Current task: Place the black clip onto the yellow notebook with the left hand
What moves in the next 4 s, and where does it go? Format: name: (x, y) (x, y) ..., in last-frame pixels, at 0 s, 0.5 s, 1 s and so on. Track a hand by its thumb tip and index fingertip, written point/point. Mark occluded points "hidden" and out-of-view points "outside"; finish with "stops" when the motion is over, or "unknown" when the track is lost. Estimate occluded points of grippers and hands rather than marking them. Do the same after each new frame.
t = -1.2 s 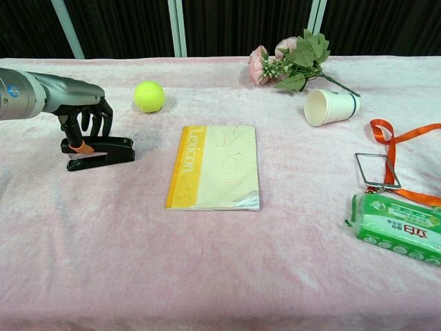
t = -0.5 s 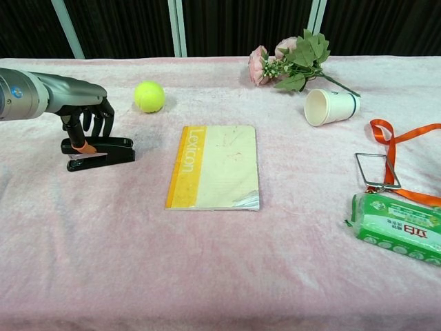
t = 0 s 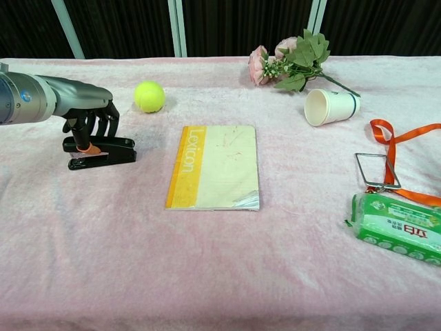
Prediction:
black stapler: (100, 152) (109, 143) (140, 119) (189, 127) (207, 137) (209, 143) (213, 146) stops
five-fingered robot hand: (99, 152)/(110, 138) (108, 142)/(119, 129) (138, 117)/(149, 103) (189, 126)/(199, 113) (208, 139)/(217, 125) (210, 145)/(219, 130) (211, 151)/(223, 131) (201, 140)/(217, 110) (190, 116)/(207, 85)

